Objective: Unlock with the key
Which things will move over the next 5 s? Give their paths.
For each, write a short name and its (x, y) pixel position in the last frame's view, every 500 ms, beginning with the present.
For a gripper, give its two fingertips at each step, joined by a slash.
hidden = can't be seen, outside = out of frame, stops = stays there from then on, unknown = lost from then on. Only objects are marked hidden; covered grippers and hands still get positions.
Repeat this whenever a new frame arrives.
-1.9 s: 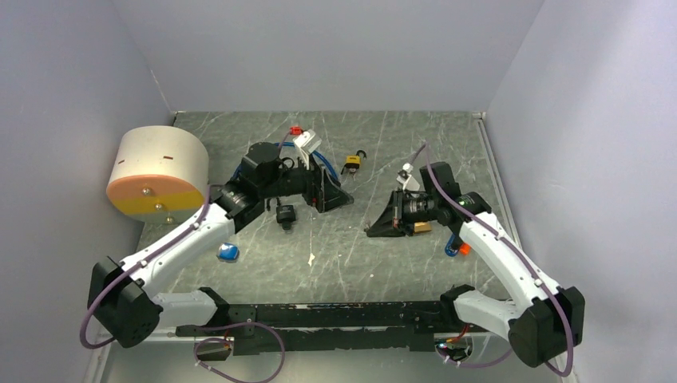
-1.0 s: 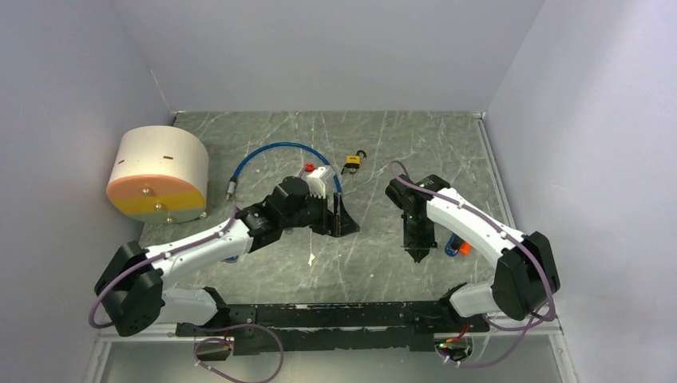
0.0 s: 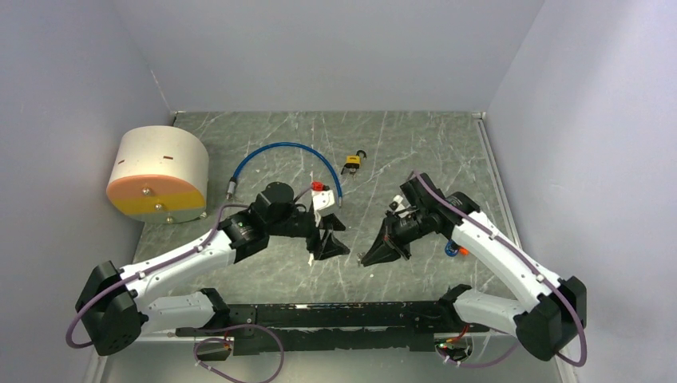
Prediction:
small silver keys on a ring: (361, 260) (366, 257) (367, 253) (369, 245) (373, 241) (375, 239) (377, 237) (380, 233) (381, 230) (378, 229) (378, 223)
robot's left gripper: (345, 229)/(350, 250) (369, 246)/(364, 271) (375, 244)/(373, 255) (374, 245)/(374, 245) (369, 236)/(369, 236) (378, 231)/(378, 231) (384, 231)/(384, 231) (385, 229)/(385, 229) (387, 221)/(385, 229) (376, 218)/(375, 225) (379, 215)/(378, 218)
robot's right gripper: (363, 262)/(364, 262) (367, 257)/(367, 258) (370, 255)/(371, 255) (365, 246)/(372, 257) (374, 218)/(384, 227) (373, 197)/(377, 194) (379, 201)/(379, 192) (375, 206)/(375, 202) stops

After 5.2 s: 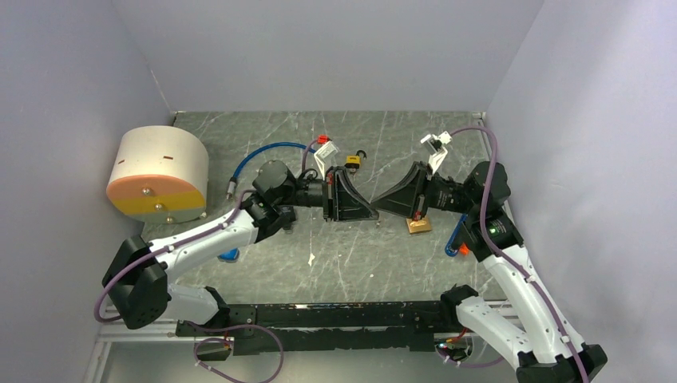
small silver keys on a ring: (378, 219) (376, 220) (369, 207) (366, 205) (364, 206) (362, 209) (363, 209) (362, 205) (363, 205) (370, 202) (382, 193)
robot's left gripper: (379, 215)/(379, 215) (376, 207)/(376, 207) (369, 198)/(369, 198) (368, 195)/(368, 195) (368, 193)/(367, 196) (368, 193)/(368, 193) (368, 192)/(368, 192) (367, 188)/(367, 188) (367, 185)/(367, 186) (330, 163)/(346, 170) (350, 197)/(374, 200)
robot's right gripper: (370, 202)/(370, 202) (371, 202)/(372, 196) (370, 202)/(371, 200) (369, 197)/(369, 197) (369, 196)/(369, 196) (364, 202)/(364, 202) (365, 199)/(366, 197) (361, 196)/(361, 196) (359, 195)/(359, 195) (363, 198)/(363, 198) (410, 193)/(410, 194)

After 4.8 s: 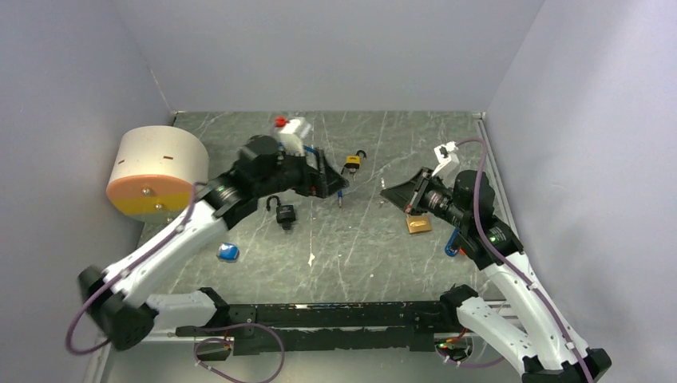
brass padlock: (418, 221) (418, 221) (418, 221) (414, 224) (388, 235) (352, 243) (348, 244) (345, 244) (339, 241) (338, 213) (338, 211)
small silver keys on a ring: (382, 193) hidden hidden hidden hidden (441, 240) (430, 239) (421, 239) (407, 232) (366, 239) (359, 236)
robot's left gripper: (327, 178)/(349, 183) (374, 219)/(401, 219) (398, 218)/(425, 218) (403, 214)/(430, 221) (386, 221)/(404, 228) (333, 235)/(361, 237) (333, 244)/(357, 243) (331, 249)/(355, 247) (330, 248)/(350, 245) (334, 223)/(351, 210) (338, 226)/(353, 211)
robot's right gripper: (384, 191)/(384, 191) (458, 216)/(458, 216) (477, 229)/(477, 230) (478, 228)/(479, 229) (473, 226)/(473, 226) (446, 228)/(446, 228) (429, 232)/(429, 232) (425, 230)/(425, 230) (412, 226)/(412, 226) (364, 234)/(364, 234) (353, 228)/(354, 228)

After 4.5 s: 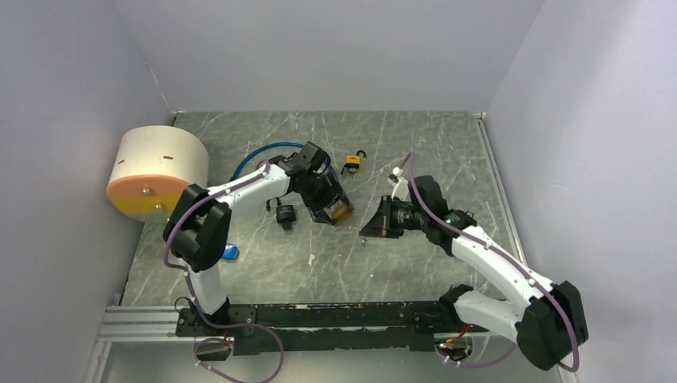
small silver keys on a ring: (363, 239) (359, 236) (355, 233) (351, 231) (352, 233) (351, 231) (347, 228) (347, 226) (346, 222) (344, 219) (343, 210)
robot's left gripper: (336, 222)/(352, 209) (338, 226)/(353, 211) (337, 223)/(352, 208) (337, 223)/(352, 207) (338, 222)/(352, 207) (337, 222)/(352, 207) (335, 220)/(349, 206) (335, 218)/(352, 206) (338, 216)/(353, 203) (338, 215)/(352, 200) (333, 210)/(343, 192)
robot's right gripper: (361, 233)/(361, 233) (353, 229)/(353, 229) (350, 227)/(350, 227) (350, 227)/(350, 227) (352, 228)/(352, 229) (350, 227)/(351, 227) (347, 224)/(347, 225) (346, 223)/(347, 223) (346, 219)/(346, 219) (346, 215)/(347, 215) (340, 204)/(341, 204)

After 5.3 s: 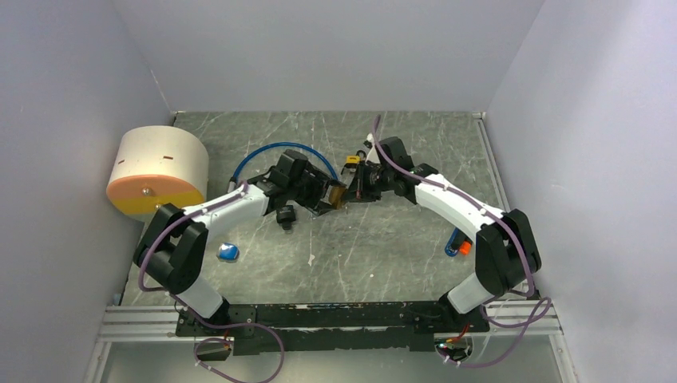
brass padlock: (333, 196) (334, 199) (337, 197) (353, 178) (365, 179) (364, 179) (364, 180) (350, 200) (319, 223) (305, 228) (300, 227)
small silver keys on a ring: (345, 202) (343, 209) (343, 208) (345, 207) (353, 210) (354, 209) (354, 209) hidden (301, 242) stops
robot's left gripper: (338, 206)/(346, 187) (336, 209)/(345, 191) (337, 200)/(349, 187) (346, 192)/(354, 195) (364, 191)/(362, 195) (364, 193)/(361, 196) (364, 191)/(362, 194) (333, 201)/(346, 204) (310, 219)/(328, 221) (309, 220)/(309, 220) (304, 216)/(315, 216)
robot's right gripper: (342, 199)/(342, 199) (340, 204)/(340, 205) (345, 186)/(353, 195) (371, 174)/(380, 177) (367, 169)/(372, 166) (367, 165)/(371, 160) (366, 162)/(366, 162) (372, 193)/(372, 193) (369, 223)/(370, 223) (380, 224)/(380, 224) (380, 218)/(384, 219)

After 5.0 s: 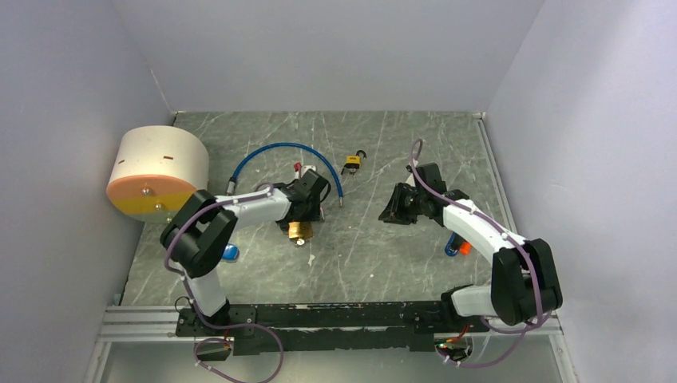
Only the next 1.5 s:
brass padlock: (299, 226) (311, 230) (316, 233) (318, 235)
small silver keys on a ring: (300, 242) (308, 248) (310, 252) (312, 255)
robot's left gripper: (303, 217)/(314, 216) (317, 219)/(318, 218) (304, 214)/(330, 210) (213, 193)/(246, 186)
robot's right gripper: (381, 217)/(384, 219) (384, 220)/(387, 221) (387, 213)/(413, 224) (450, 188)/(482, 208)

